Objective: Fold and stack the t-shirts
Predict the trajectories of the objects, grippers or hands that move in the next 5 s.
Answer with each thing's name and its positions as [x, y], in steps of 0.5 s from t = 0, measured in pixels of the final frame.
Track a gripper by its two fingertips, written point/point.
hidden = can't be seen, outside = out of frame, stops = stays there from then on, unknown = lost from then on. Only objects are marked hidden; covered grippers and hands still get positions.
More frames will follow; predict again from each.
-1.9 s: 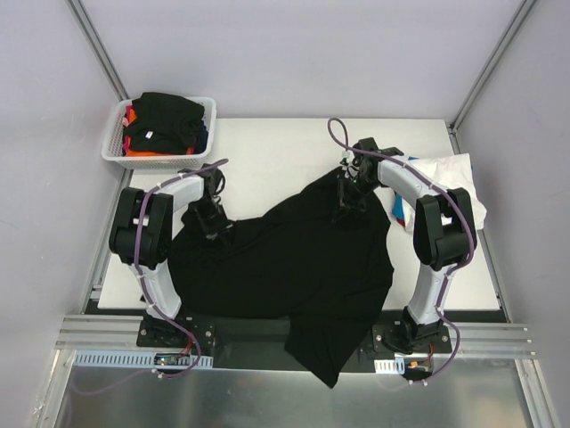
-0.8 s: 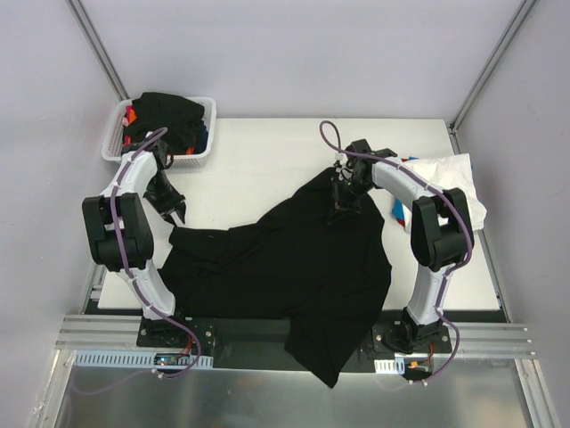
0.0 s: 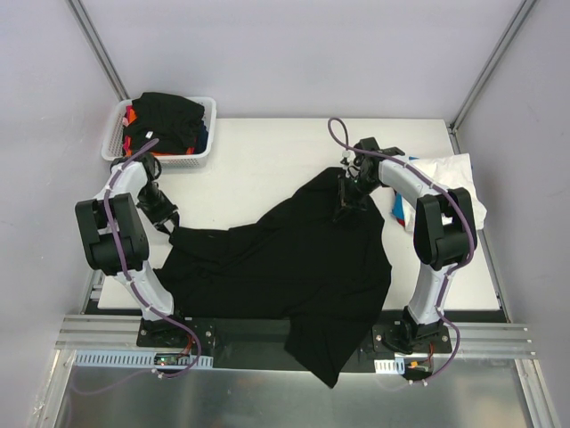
black t-shirt: [289, 271] [289, 271] [289, 271] [289, 271] [287, 270] [279, 262] [280, 264] [281, 264] [283, 266] stops
robot's left gripper: [172, 235]/[178, 231] [163, 234]/[169, 230] [172, 224]/[176, 220] [182, 223]/[186, 218] [183, 222]/[184, 221] [168, 184]/[169, 183] [172, 206]/[177, 201] [170, 210]/[180, 199] [206, 226]/[207, 226] [203, 270]/[224, 257] [188, 235]/[212, 220]

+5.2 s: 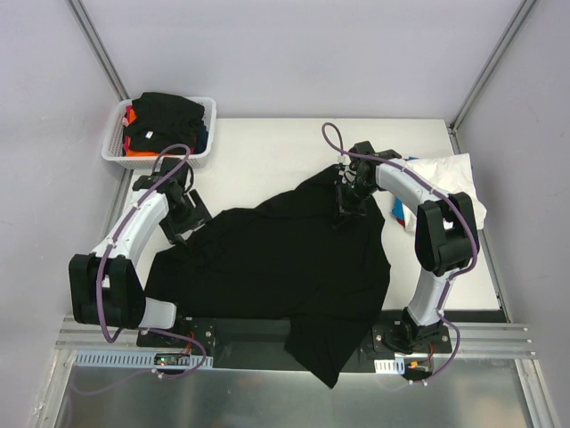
black t-shirt: [285, 267] [285, 267] [285, 267] [285, 267] [285, 267] [285, 267] [283, 264] [279, 259] stops
robot's left gripper: [186, 242]/[208, 229] [190, 244]/[209, 235] [188, 228]/[194, 224] [189, 231]/[197, 226] [195, 236]/[197, 235] [193, 223]/[194, 222] [189, 186]/[190, 185] [166, 165]/[167, 165] [166, 167]/[167, 167] [160, 177]/[180, 163] [197, 201]/[218, 189]
robot's right gripper: [334, 226]/[334, 226] [335, 226]/[335, 226] [336, 226]/[336, 226] [336, 226]/[336, 226] [336, 226]/[336, 226] [336, 227]/[336, 227] [339, 228]/[339, 228] [339, 228]/[339, 228] [339, 229]/[339, 229] [342, 221]/[347, 222] [370, 184]/[378, 189]

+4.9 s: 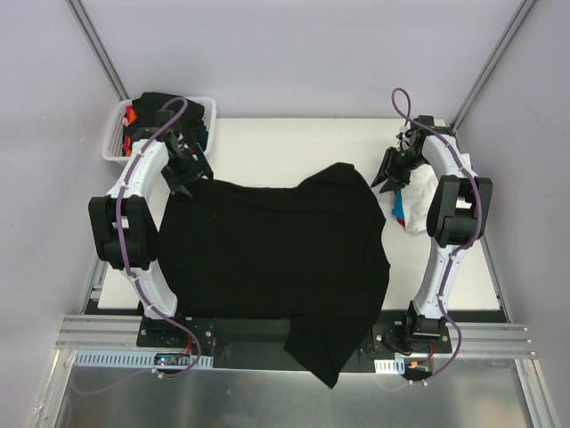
robot's left gripper: [190, 194]/[211, 182] [207, 216]/[227, 205] [210, 215]/[230, 204] [211, 220]/[231, 210] [211, 218]/[232, 208] [214, 210]/[234, 199] [219, 198]/[238, 188] [220, 198]/[240, 189] [218, 203]/[239, 194] [217, 207]/[238, 198] [217, 209]/[237, 201]
robot's right gripper: [372, 187]/[380, 191] [360, 170]/[367, 176] [356, 158]/[360, 166] [343, 159]/[346, 165] [349, 164]/[353, 170] [364, 160]/[367, 166] [366, 162]/[369, 168] [363, 162]/[367, 168] [347, 165]/[351, 171] [350, 172]/[350, 172] [356, 141]/[356, 141]

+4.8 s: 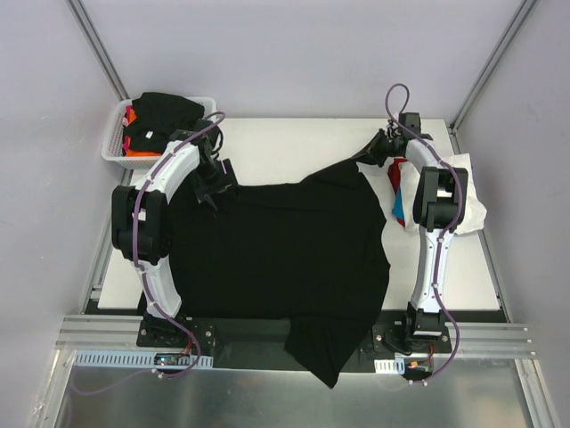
robot's left gripper: [217, 208]/[237, 199] [215, 209]/[236, 201] [213, 218]/[233, 210] [212, 220]/[233, 212] [215, 216]/[236, 207] [199, 239]/[222, 230] [204, 226]/[208, 223] [206, 197]/[207, 197] [221, 204]/[224, 203] [209, 215]/[213, 214] [193, 190]/[199, 188]
robot's right gripper: [353, 159]/[353, 159] [357, 141]/[357, 141] [357, 146]/[357, 146] [364, 138]/[367, 146] [359, 151]/[363, 157] [349, 213]/[358, 221] [351, 196]/[354, 199] [348, 180]/[348, 180] [331, 205]/[331, 205] [343, 209]/[343, 209] [346, 204]/[346, 204]

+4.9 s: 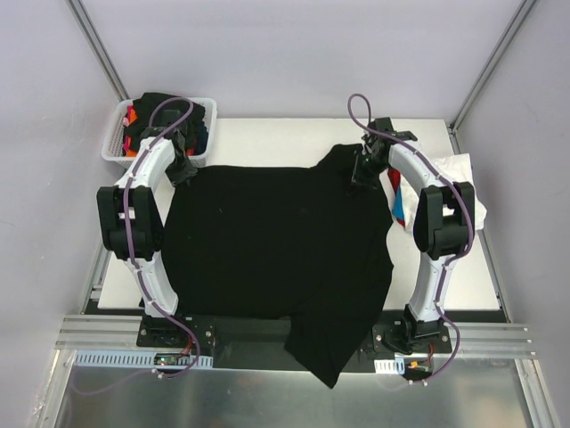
black t-shirt: [279, 248] [279, 248] [279, 248] [279, 247] [281, 244] [287, 232] [292, 222] stops
robot's left gripper: [183, 187]/[189, 184] [208, 225]/[214, 225] [203, 240]/[209, 239] [205, 237]/[211, 236] [207, 231]/[213, 231] [217, 208]/[223, 207] [217, 199]/[226, 197] [205, 224]/[215, 222] [177, 250]/[186, 246] [153, 260]/[161, 255] [140, 258]/[148, 252]
robot's right gripper: [349, 194]/[349, 194] [343, 220]/[343, 220] [338, 225]/[338, 225] [335, 230]/[335, 230] [331, 220]/[331, 220] [331, 200]/[331, 200] [334, 190]/[336, 191] [342, 228]/[348, 230] [344, 237]/[351, 239] [351, 247]/[358, 249] [353, 250]/[361, 252]

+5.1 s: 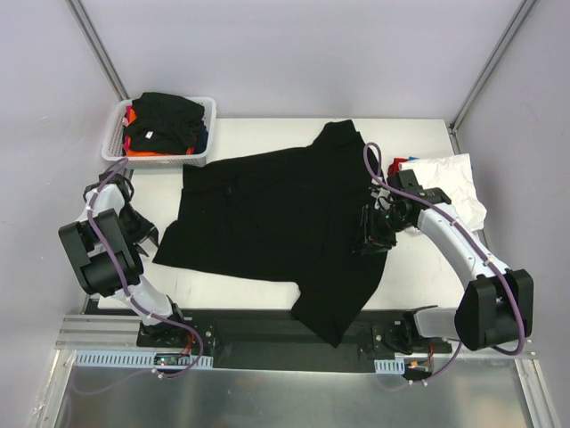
robot's left gripper: [146, 255]/[155, 247] [152, 264]/[167, 250] [161, 260]/[169, 251] [153, 270]/[164, 261] [144, 271]/[156, 262] [150, 265]/[151, 264] [177, 244]/[178, 243] [178, 249]/[179, 248] [180, 253]/[181, 252] [179, 249]/[180, 249] [180, 243]/[181, 243]
robot's right gripper: [353, 250]/[361, 252] [352, 250]/[359, 253] [349, 240]/[357, 242] [350, 241]/[357, 243] [353, 244]/[361, 246] [355, 246]/[362, 248] [355, 252]/[363, 254] [358, 267]/[365, 269] [360, 297]/[367, 299] [366, 309]/[375, 312] [361, 278]/[361, 278]

